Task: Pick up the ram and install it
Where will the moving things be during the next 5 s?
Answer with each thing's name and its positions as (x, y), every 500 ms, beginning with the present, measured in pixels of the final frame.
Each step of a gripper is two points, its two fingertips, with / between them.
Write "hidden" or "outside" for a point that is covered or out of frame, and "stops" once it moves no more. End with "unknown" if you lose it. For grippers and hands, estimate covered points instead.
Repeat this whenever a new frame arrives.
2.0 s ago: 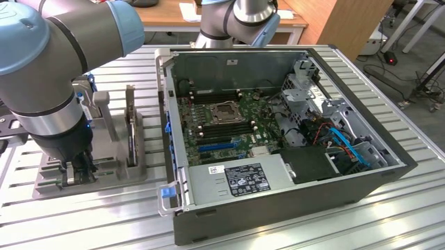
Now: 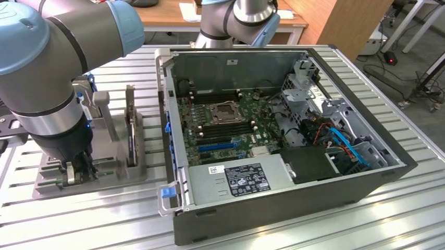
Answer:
gripper: (89, 175)/(89, 180) (89, 176)/(89, 180) (89, 177)/(89, 178) (89, 177)/(89, 178) (89, 177)/(89, 177) (89, 176)/(89, 177) (88, 175)/(88, 176) (88, 174)/(88, 175) (87, 173)/(87, 174) stops

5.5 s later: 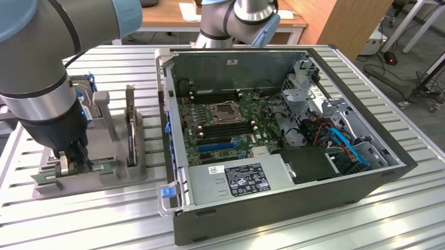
green RAM stick: (72, 173) (71, 171) (69, 169) (67, 167) (66, 165) (64, 163) (63, 161) (61, 159) (59, 156) (58, 154) (56, 152)
gripper: (85, 170)/(85, 170) (84, 168)/(84, 168) (83, 166)/(83, 166) (82, 164)/(82, 165) (81, 162)/(81, 163) (79, 160)/(79, 160) (78, 158)/(78, 158) (76, 155)/(76, 156) (75, 153)/(75, 153) (74, 151)/(74, 151) (73, 149)/(73, 149)

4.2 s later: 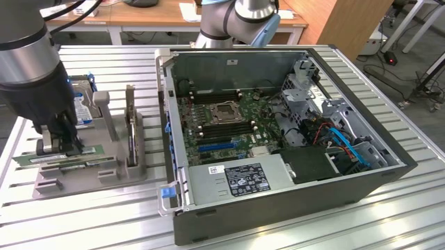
green RAM stick: (58, 156) (57, 154) (55, 151) (54, 149) (52, 147) (50, 145) (48, 142) (46, 140) (44, 137) (41, 134) (39, 131)
gripper: (75, 152)/(75, 152) (73, 150)/(73, 150) (72, 147)/(72, 148) (71, 145)/(71, 146) (70, 143)/(70, 143) (68, 141)/(68, 141) (67, 138)/(67, 138) (65, 135)/(65, 136) (63, 133)/(63, 133) (62, 129)/(61, 129) (59, 125)/(59, 126)

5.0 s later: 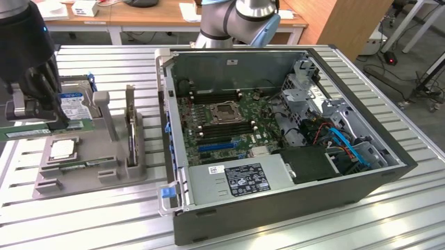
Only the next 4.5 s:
green RAM stick: (39, 131) (36, 127) (34, 123) (31, 119) (29, 115) (26, 111) (24, 108) stops
gripper: (59, 125)/(59, 126) (57, 122)/(57, 122) (55, 118)/(55, 118) (53, 114)/(53, 114) (51, 110)/(51, 110) (48, 106)/(48, 106) (46, 102)/(46, 103) stops

